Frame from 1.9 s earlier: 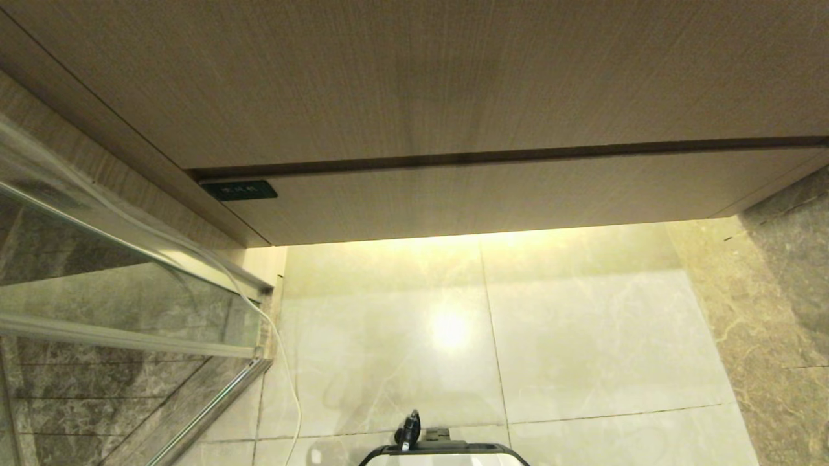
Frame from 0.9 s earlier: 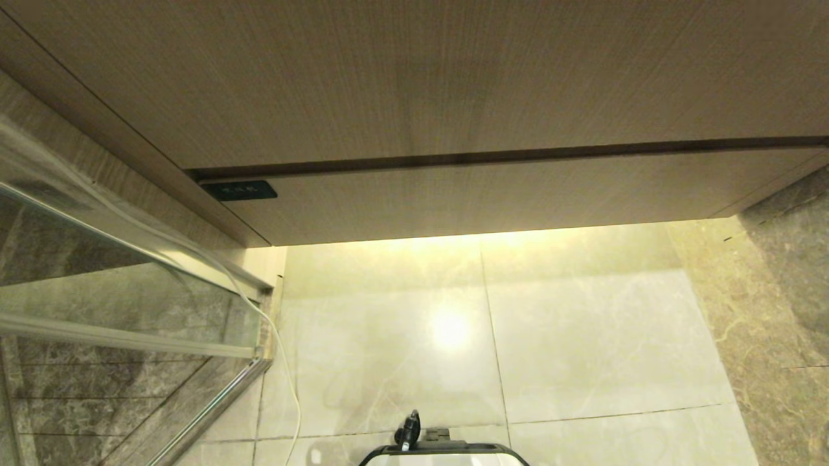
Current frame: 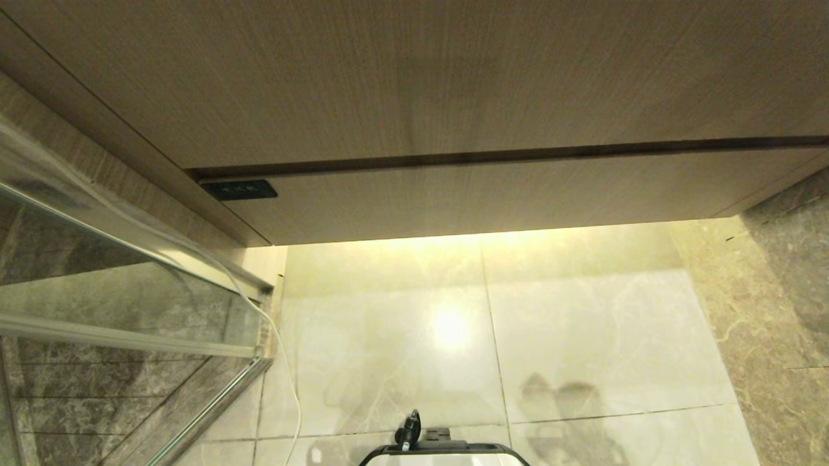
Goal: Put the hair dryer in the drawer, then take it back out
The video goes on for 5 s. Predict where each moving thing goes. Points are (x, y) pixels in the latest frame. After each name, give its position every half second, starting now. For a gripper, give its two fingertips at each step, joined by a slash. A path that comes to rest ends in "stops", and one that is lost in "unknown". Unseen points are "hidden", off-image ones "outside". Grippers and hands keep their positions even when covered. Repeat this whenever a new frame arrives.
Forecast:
wooden drawer: (499, 197) (499, 197) (499, 197) (499, 197) (499, 197) (499, 197) (499, 197) (499, 197) (499, 197) (498, 203) (497, 221)
robot's right gripper: outside (750, 331)/(734, 247) (648, 247)/(663, 171) (592, 260)/(605, 183) (564, 239)/(584, 166) (548, 230)/(570, 162) (537, 220)/(561, 155) (530, 216)/(555, 153) (527, 210)/(552, 150) (535, 235)/(555, 177) (555, 278)/(569, 218)

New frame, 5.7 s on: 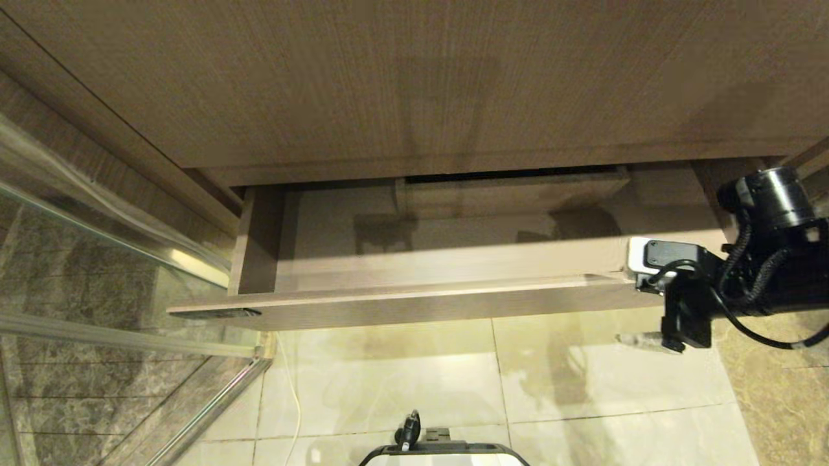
wooden drawer: (495, 246) (503, 272) (509, 292) (514, 308) (514, 308) (514, 308) (514, 308) (514, 308) (514, 308) (514, 310) (511, 316)
robot's right gripper: (619, 347)/(623, 275) (698, 364)/(717, 286) (762, 352)/(783, 323) (823, 342)/(825, 341) outside outside outside outside outside outside outside

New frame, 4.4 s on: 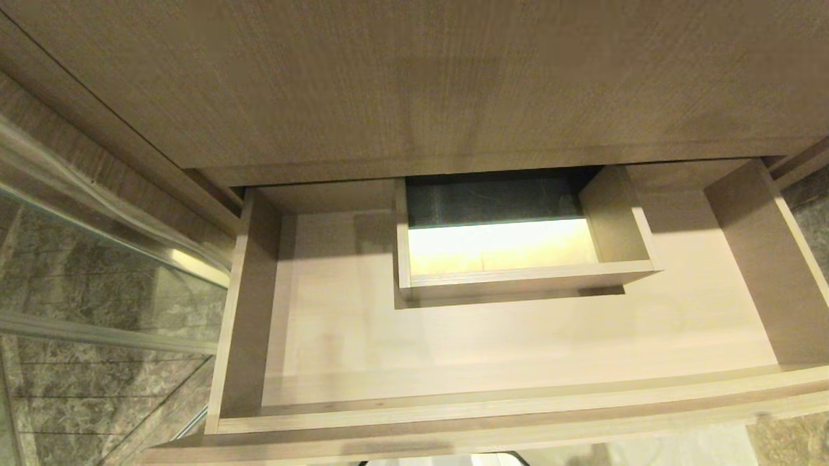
wooden drawer: (514, 308) (512, 315) (508, 321) (500, 327) (495, 332) (493, 333) (492, 334) (492, 344) (495, 362) (498, 380) (500, 408)
white hair dryer: hidden hidden hidden hidden (724, 12) (711, 25) (697, 37) (697, 55) (712, 78) (727, 101) (747, 135)

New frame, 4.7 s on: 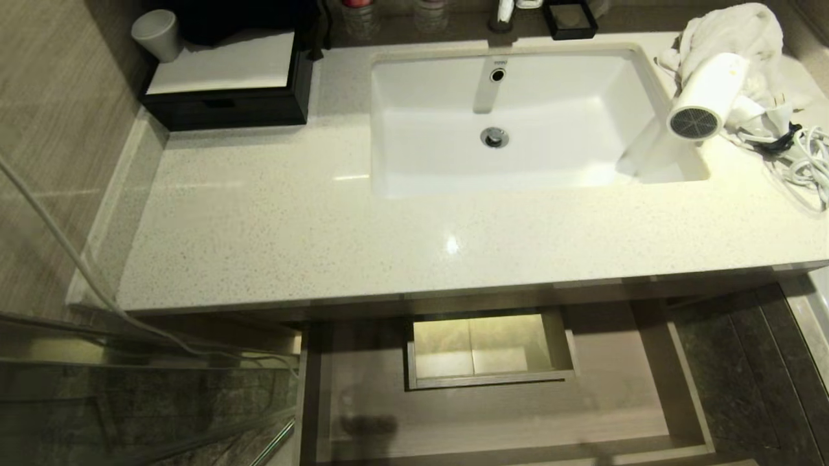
wooden drawer: (499, 386) (501, 420) (503, 442) stops
white hair dryer: (732, 109) (755, 148) (771, 173) (773, 176) (774, 176) (775, 176) (776, 176) (776, 176) (776, 176) (774, 179) (771, 184)
robot's right gripper: outside outside outside outside outside outside outside outside outside (806, 257)/(820, 204) (804, 244)/(811, 217)

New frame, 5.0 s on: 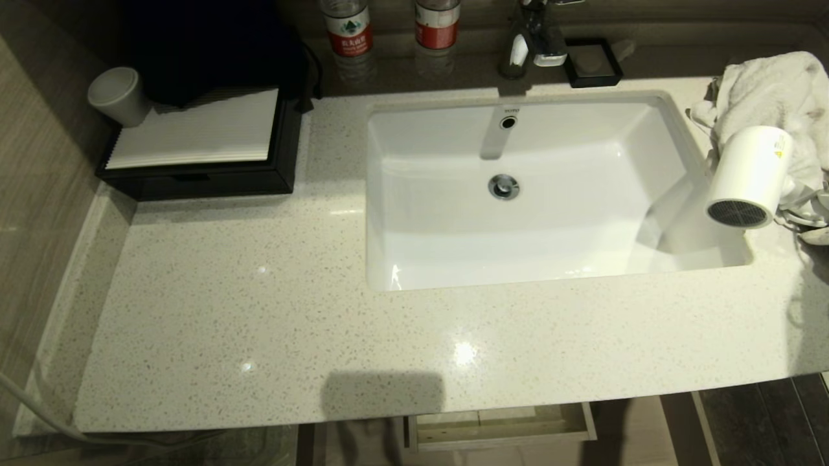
wooden drawer: (503, 445) (503, 445) (503, 445) (503, 445) (502, 435) (500, 408) (498, 382) (495, 355) (491, 331) (488, 308) (490, 305)
white hair dryer: (771, 184) (780, 153) (789, 123) (800, 97) (811, 99) (817, 112) (823, 123) (824, 131) (825, 132) (825, 133) (824, 147)
robot's right gripper: (804, 244)/(811, 217) (814, 225)/(826, 203) outside outside outside outside outside outside outside outside outside

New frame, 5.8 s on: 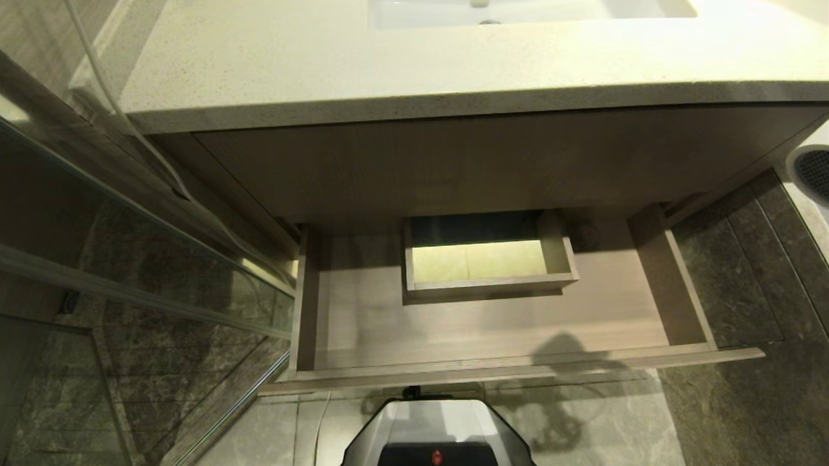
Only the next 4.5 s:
wooden drawer: (492, 302) (498, 296) (503, 291) (510, 291) (515, 300) stops
white hair dryer: (823, 168) (822, 172) (819, 183) (811, 189) (776, 192) (734, 228) (699, 243) (682, 229) (668, 230) (665, 231)
robot's right gripper: outside outside outside outside outside (792, 279)/(823, 267) (733, 283)/(763, 277) (702, 254)/(730, 249) (680, 250)/(711, 244) (664, 259)/(708, 250)

